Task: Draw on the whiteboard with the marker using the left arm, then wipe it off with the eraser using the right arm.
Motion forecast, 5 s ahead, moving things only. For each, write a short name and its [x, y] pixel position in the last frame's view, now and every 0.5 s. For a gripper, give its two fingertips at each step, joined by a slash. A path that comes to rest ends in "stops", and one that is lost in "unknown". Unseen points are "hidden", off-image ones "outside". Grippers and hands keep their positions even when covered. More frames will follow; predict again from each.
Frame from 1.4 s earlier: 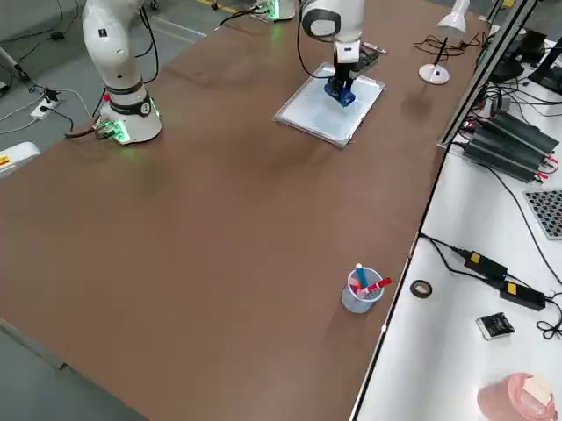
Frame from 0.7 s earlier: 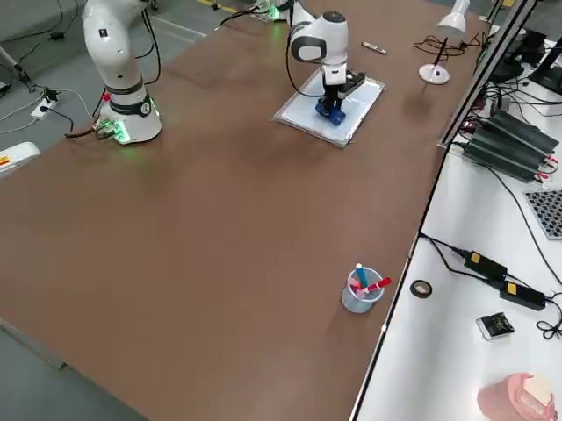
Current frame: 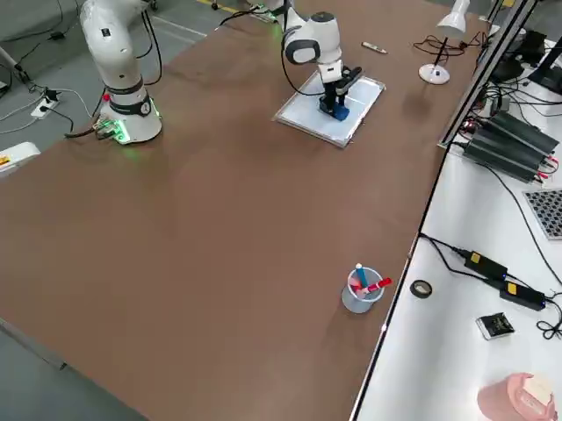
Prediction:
blue eraser: [334, 109] [335, 102] [336, 96] [337, 89] [337, 92] [329, 97] [318, 104] [307, 111] [293, 126] [279, 145] [265, 165]
robot's right gripper: [334, 115]/[342, 107] [335, 105]/[343, 97] [337, 99]/[345, 91] [337, 98]/[346, 90] [334, 99]/[343, 92] [339, 89]/[347, 82] [330, 95]/[337, 87] [310, 118]/[316, 109] [299, 129]/[304, 119] [288, 149]/[291, 139] [271, 170]/[274, 159]

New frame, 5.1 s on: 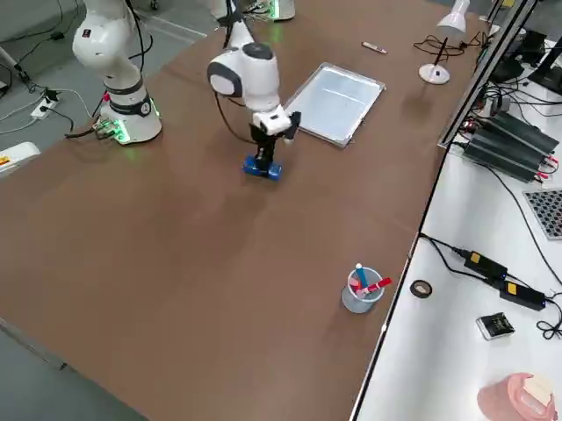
blue eraser: [262, 168] [250, 181] [238, 193] [231, 202] [231, 203] [231, 205] [232, 207] stops
robot's right gripper: [266, 175]/[270, 164] [247, 193]/[254, 182] [236, 201]/[244, 191] [231, 209]/[240, 198] [231, 210]/[240, 199] [231, 210]/[241, 199] [231, 210]/[241, 199] [229, 211]/[242, 196] [229, 211]/[245, 193] [243, 204]/[262, 187] [274, 172]/[295, 157]

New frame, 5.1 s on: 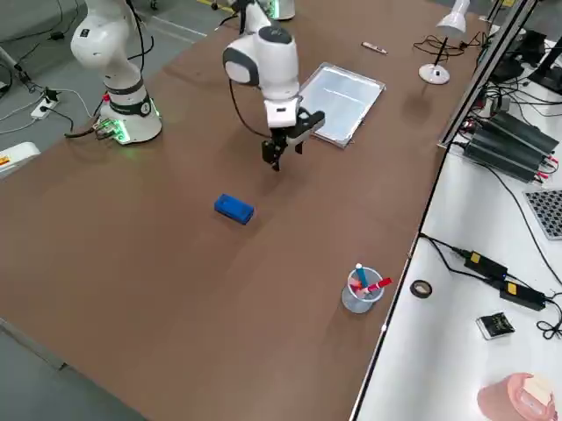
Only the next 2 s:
robot's right gripper: [278, 167]/[299, 151] [286, 148]/[307, 130] [279, 153]/[298, 132] [278, 127]/[297, 106] [274, 84]/[296, 64]

